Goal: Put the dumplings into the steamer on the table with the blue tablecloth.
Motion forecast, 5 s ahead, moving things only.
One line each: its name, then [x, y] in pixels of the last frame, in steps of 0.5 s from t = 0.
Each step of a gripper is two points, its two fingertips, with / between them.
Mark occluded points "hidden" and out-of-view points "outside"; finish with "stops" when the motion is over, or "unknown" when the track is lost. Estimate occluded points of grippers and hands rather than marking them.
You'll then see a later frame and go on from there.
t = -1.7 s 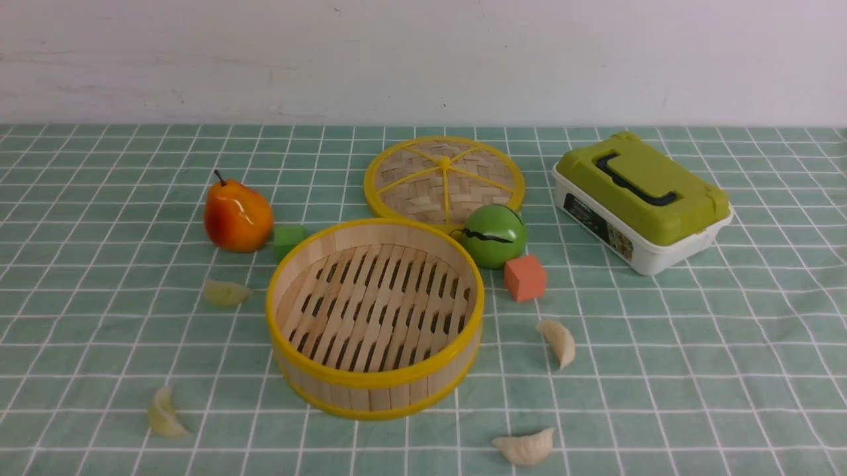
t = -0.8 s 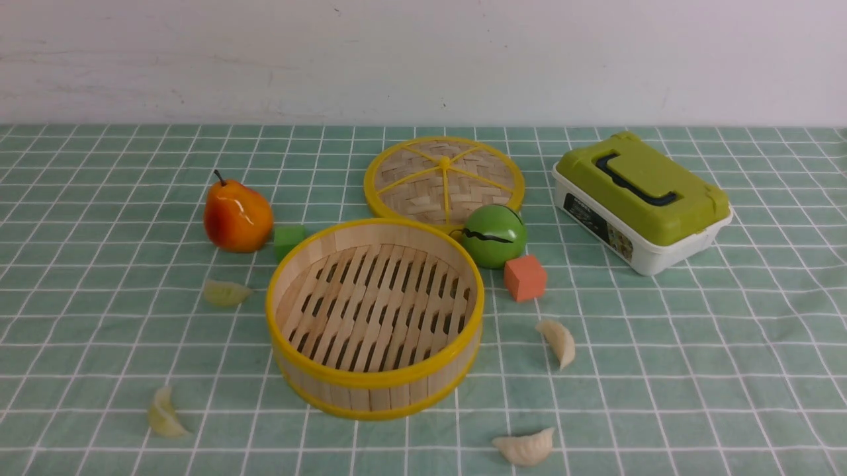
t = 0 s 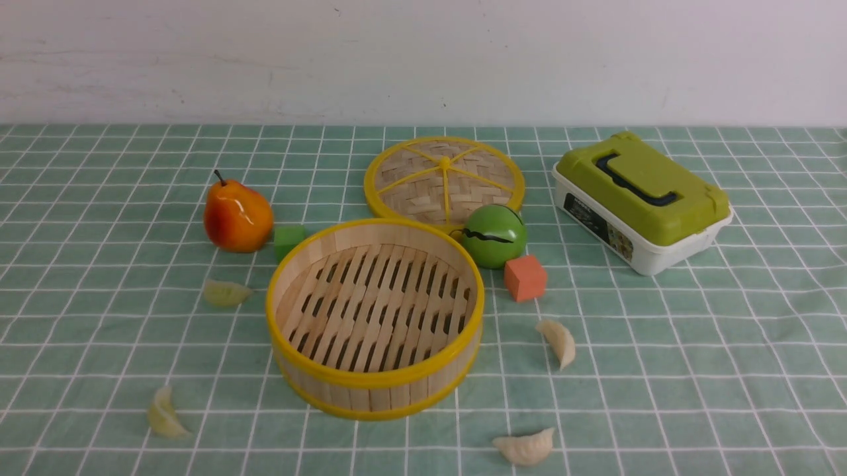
pale green dumpling: [226, 294] [226, 294] [226, 294] [226, 294] [226, 294] [224, 288] [245, 276] [350, 275] [353, 283] stops
robot's left gripper: outside outside [9, 247]/[9, 247] [238, 323]/[238, 323] [227, 259]/[237, 256] [205, 301]/[249, 278] [212, 244]/[234, 238] [354, 283]/[374, 287] [322, 247]/[364, 252] [169, 354]/[226, 351] [132, 395]/[181, 379]
robot's right gripper: outside outside outside [767, 468]/[769, 467] outside outside/[727, 475] [724, 475]/[726, 474] [724, 474]/[727, 473] [724, 475]/[726, 473] outside [717, 475]/[721, 473]

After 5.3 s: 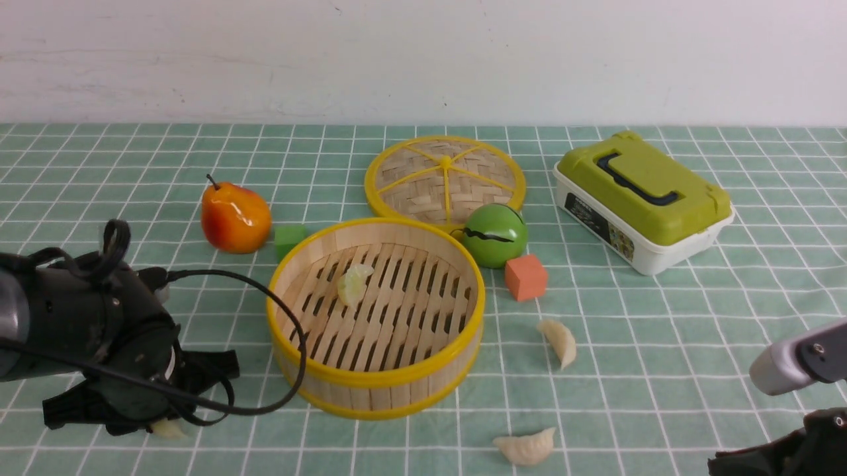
pale green dumpling: [165, 420] [287, 332] [387, 267] [398, 291] [398, 291] [398, 291] hidden hidden [398, 291] stops
white dumpling: [559, 342] [559, 342] [559, 342] [559, 342] [559, 342] [564, 342] hidden hidden [348, 344] stops
robot's left gripper: [156, 417]/[182, 410] [230, 318]/[253, 313] [393, 269]/[413, 270] [396, 281]/[432, 284] [284, 96]/[285, 96] outside outside outside outside outside outside
robot's right gripper: [716, 475]/[722, 472] [716, 475]/[722, 472] [715, 473]/[723, 470] [716, 471]/[724, 467] [586, 353]/[604, 345] [552, 350]/[580, 341] [513, 255]/[532, 252] [342, 342]/[361, 338] [331, 332]/[376, 325] [512, 359]/[556, 324] [497, 435]/[525, 388]

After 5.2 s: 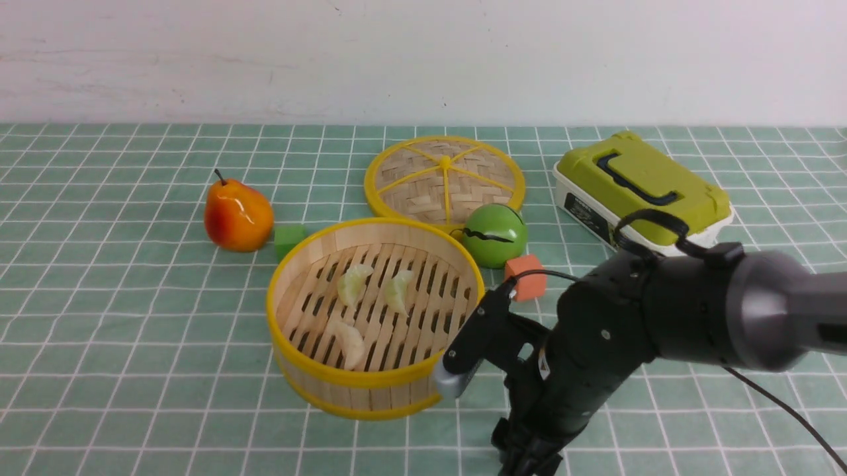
white dumpling: hidden [480, 356] [415, 347] [389, 345] stops
robot's right gripper: [507, 458]/[531, 414] [525, 450]/[535, 430] [370, 311]/[387, 302] [360, 316]/[401, 300] [594, 163]/[595, 163] [701, 380]/[702, 378] outside outside outside stops

